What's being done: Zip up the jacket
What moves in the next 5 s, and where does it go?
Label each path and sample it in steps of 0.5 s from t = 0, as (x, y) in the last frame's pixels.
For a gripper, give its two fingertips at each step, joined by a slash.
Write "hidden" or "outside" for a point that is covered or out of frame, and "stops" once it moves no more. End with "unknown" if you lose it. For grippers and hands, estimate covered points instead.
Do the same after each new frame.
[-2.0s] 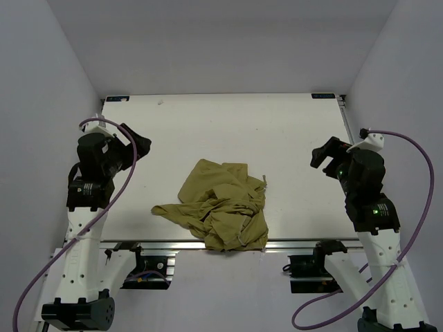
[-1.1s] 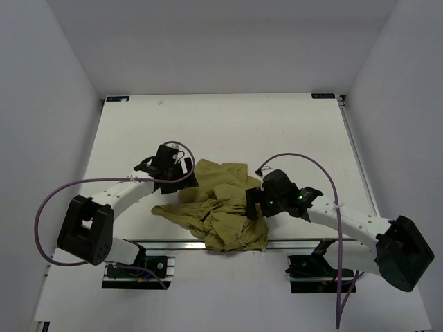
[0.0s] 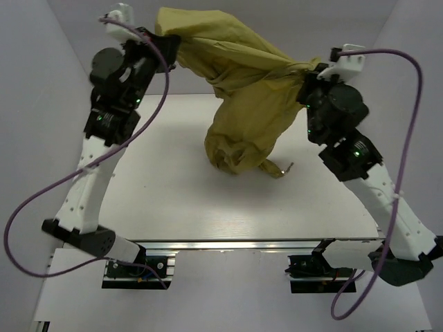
olive green hooded jacket: (244, 90) (245, 106) (232, 133) (218, 193) (216, 195) (215, 193) (214, 181) (209, 176) (205, 179) (203, 179) (195, 178)
robot's left gripper: (178, 37)/(178, 37) (151, 42)/(151, 42) (141, 56)/(141, 56) (141, 150)/(150, 144) (151, 150)/(170, 140) (173, 174)/(191, 167) (168, 169)/(186, 162) (152, 164)/(170, 154) (154, 142)/(172, 132) (176, 166)/(194, 160) (176, 163)/(194, 158)
robot's right gripper: (310, 71)/(310, 71) (358, 48)/(358, 48) (307, 66)/(307, 66) (234, 157)/(251, 153) (277, 176)/(299, 178) (303, 177)/(319, 181) (293, 114)/(293, 114) (258, 88)/(270, 88) (272, 121)/(292, 120) (278, 182)/(294, 183) (242, 167)/(242, 167)

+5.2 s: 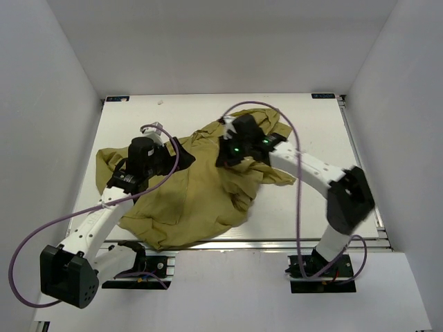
olive green hooded jacket: (191, 178) (190, 178) (189, 178) (189, 178) (191, 179) (194, 182) (194, 182) (193, 182) (202, 175) (214, 166) (221, 160)
robot's left gripper: (175, 163)/(193, 158) (173, 161)/(192, 156) (224, 142)/(238, 150) (232, 161)/(232, 161) (240, 131)/(240, 131) (235, 121)/(235, 121) (208, 112)/(224, 106) (179, 125)/(200, 120) (175, 171)/(195, 166) (205, 140)/(221, 136) (192, 147)/(211, 143)
robot's right gripper: (217, 165)/(217, 165) (209, 168)/(225, 162) (261, 185)/(277, 178) (269, 179)/(270, 179) (261, 190)/(261, 190) (226, 256)/(226, 256) (215, 227)/(220, 214) (252, 179)/(271, 178) (265, 169)/(284, 172) (300, 141)/(317, 149) (267, 135)/(286, 137)

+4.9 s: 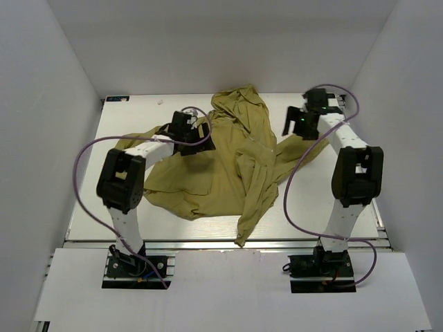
robot's left gripper: (196, 152)/(214, 148) (230, 191)/(249, 198) (234, 238)/(249, 247) (237, 242)/(237, 242) (221, 213)/(221, 213) (192, 227)/(210, 230) (192, 197)/(214, 198) (183, 183)/(203, 179) (189, 183)/(207, 178) (194, 188)/(211, 185) (197, 192)/(214, 190)
robot's right gripper: (283, 135)/(301, 139) (264, 141)/(281, 142) (272, 143)/(272, 143) (275, 131)/(275, 131) (265, 110)/(265, 110) (211, 109)/(227, 109) (233, 147)/(253, 144) (236, 195)/(253, 194) (276, 168)/(294, 174) (257, 186)/(276, 185) (254, 207)/(271, 207)

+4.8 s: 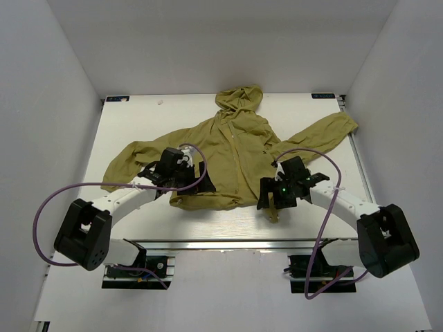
robot's left gripper: (197, 192)/(214, 189) (197, 192)/(214, 190) (196, 193)/(214, 191) (200, 190)/(219, 189) (219, 180)/(240, 183) (220, 184)/(238, 189) (226, 181)/(226, 182) (229, 182)/(229, 182) (230, 197)/(230, 197) (221, 222)/(242, 232) (181, 197)/(203, 194)
robot's right gripper: (257, 208)/(275, 207) (252, 206)/(268, 205) (240, 224)/(254, 220) (242, 212)/(259, 205) (263, 199)/(283, 199) (269, 202)/(288, 203) (267, 201)/(286, 202) (266, 203)/(285, 203) (264, 205)/(282, 204) (260, 206)/(276, 204) (241, 214)/(258, 210)

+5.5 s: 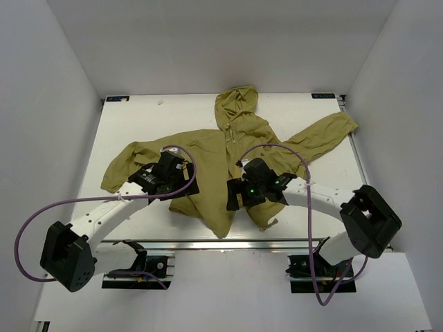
robot's left gripper: (176, 195)/(197, 190) (173, 194)/(195, 189) (177, 195)/(198, 191) (185, 202)/(205, 199) (184, 202)/(204, 200) (184, 202)/(204, 199) (184, 202)/(204, 199) (183, 203)/(203, 200) (181, 201)/(202, 198) (191, 221)/(212, 223) (195, 224)/(214, 227)
robot's right gripper: (227, 208)/(244, 203) (216, 215)/(234, 207) (229, 208)/(248, 198) (250, 219)/(263, 210) (249, 221)/(249, 221) (233, 211)/(243, 208) (238, 222)/(248, 213) (238, 227)/(247, 217) (238, 224)/(238, 224) (247, 218)/(247, 218) (242, 215)/(242, 215)

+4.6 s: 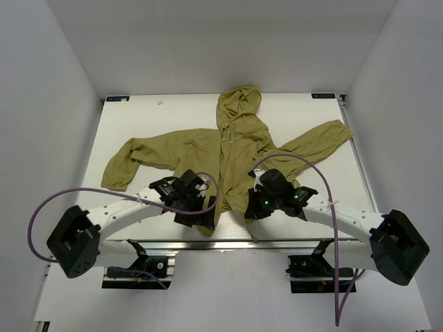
robot's left gripper: (193, 225)/(213, 228) (196, 225)/(214, 228) (198, 228)/(211, 230) (212, 230)/(212, 230) (218, 210)/(218, 210) (221, 176)/(221, 176) stops
robot's right gripper: (245, 216)/(245, 216) (242, 215)/(242, 215) (244, 214)/(244, 214) (247, 212)/(247, 212) (245, 204)/(245, 204) (239, 179)/(239, 179) (236, 175)/(236, 175) stops

